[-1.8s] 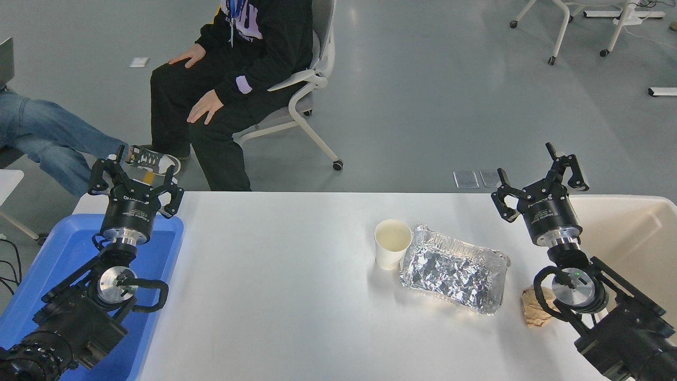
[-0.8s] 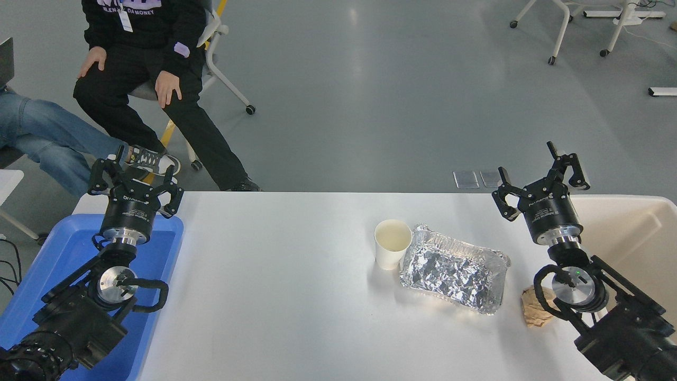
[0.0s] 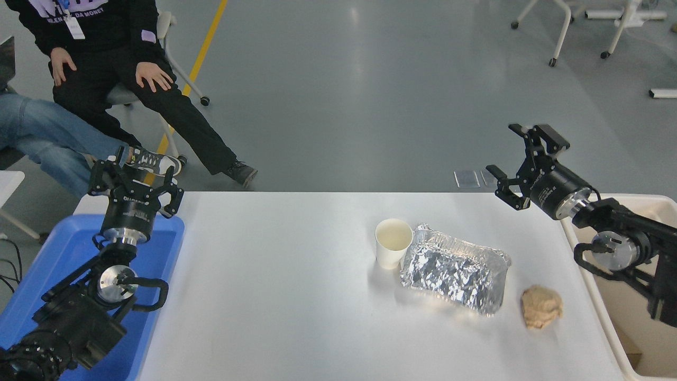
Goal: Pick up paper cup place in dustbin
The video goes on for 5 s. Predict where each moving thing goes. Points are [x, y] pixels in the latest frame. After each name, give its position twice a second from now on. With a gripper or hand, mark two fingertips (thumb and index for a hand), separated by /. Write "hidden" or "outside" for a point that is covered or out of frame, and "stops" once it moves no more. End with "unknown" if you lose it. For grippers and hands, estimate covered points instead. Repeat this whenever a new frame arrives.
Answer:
human hand on the left: [75, 70]/[62, 83] [68, 67]/[60, 82] [67, 67]/[60, 81] [67, 67]/[60, 81] [67, 67]/[60, 81] [66, 67]/[59, 81] [67, 67]/[60, 81] [68, 67]/[61, 81] [69, 68]/[61, 81] [74, 72]/[62, 83] [88, 57]/[76, 69]
human hand on the right: [140, 86]/[153, 91] [143, 93]/[159, 101] [142, 100]/[158, 107] [143, 101]/[160, 108] [143, 101]/[161, 107] [143, 102]/[160, 108] [143, 101]/[160, 107] [143, 101]/[161, 107] [144, 100]/[160, 107] [146, 97]/[158, 106] [153, 83]/[162, 92]
robot's right gripper: [513, 128]/[490, 166] [478, 141]/[491, 178] [425, 174]/[467, 193] [444, 177]/[498, 174] [442, 170]/[496, 170] [420, 187]/[467, 189] [401, 214]/[443, 218] [398, 223]/[437, 229] [393, 231]/[431, 240] [401, 247]/[410, 250] [406, 248]/[406, 248]

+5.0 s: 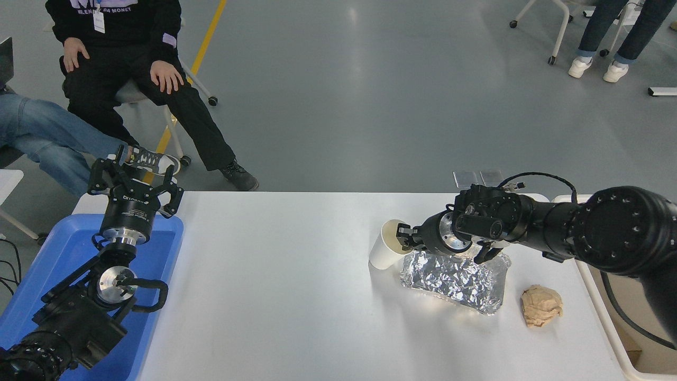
white paper cup: [389, 244] [375, 234] [400, 183] [426, 138] [479, 121] [613, 167] hidden hidden hidden hidden hidden
human hand on the left: [88, 57]/[76, 69] [97, 50]/[87, 58] [87, 49]/[79, 56] [80, 48]/[72, 55] stops
human hand on the right: [153, 83]/[162, 92] [160, 66]/[166, 75] [151, 69]/[156, 78] [144, 72]/[147, 80] stops
robot's right gripper: [406, 248]/[406, 248] [392, 237]/[392, 237] [419, 189]/[419, 189] [449, 129]/[449, 129] [501, 116]/[501, 116] [642, 155]/[642, 155] outside outside outside [654, 237]/outside [582, 215]/[625, 243]

